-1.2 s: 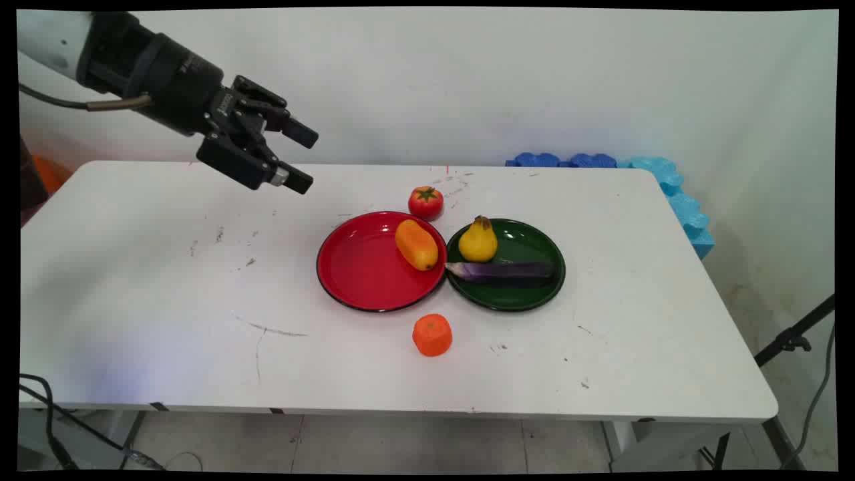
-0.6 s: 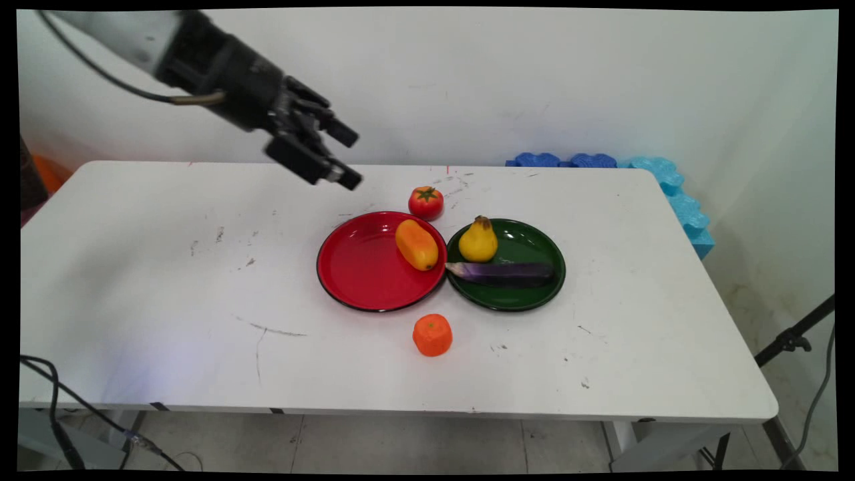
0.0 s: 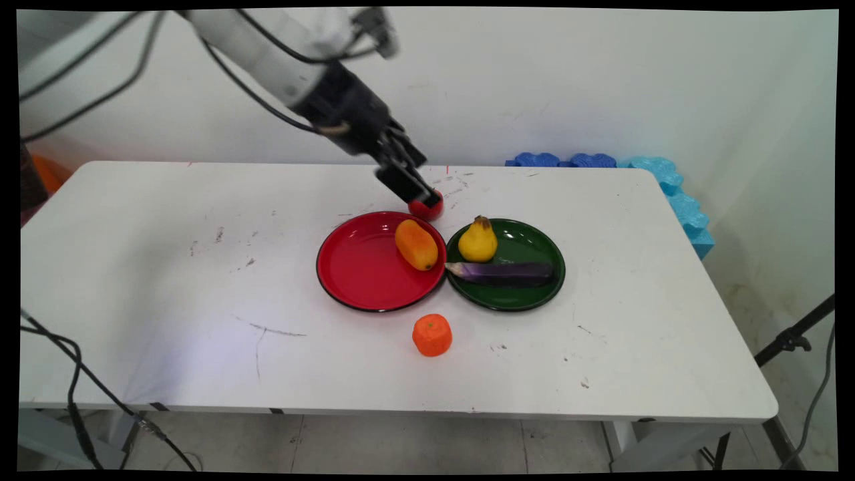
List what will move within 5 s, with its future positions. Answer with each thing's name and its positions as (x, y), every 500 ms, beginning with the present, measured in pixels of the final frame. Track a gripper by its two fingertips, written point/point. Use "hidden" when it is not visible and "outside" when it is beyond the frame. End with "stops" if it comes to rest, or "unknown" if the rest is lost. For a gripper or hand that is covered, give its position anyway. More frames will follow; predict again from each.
purple eggplant: (501, 271) (501, 271) (501, 271) (501, 271) (501, 275) (504, 268) (503, 249) (480, 255) (423, 317) (413, 357) (421, 370)
black two-finger gripper: (437, 202)/(423, 160) (470, 233)/(461, 192) (494, 256)/(490, 221) (505, 273)/(502, 240) (508, 282)/(507, 258) (509, 272)/(508, 258) (505, 253)/(504, 240) (481, 260)/(480, 245) (422, 322)/(422, 306) (411, 361)/(413, 345) (419, 374)/(421, 359)

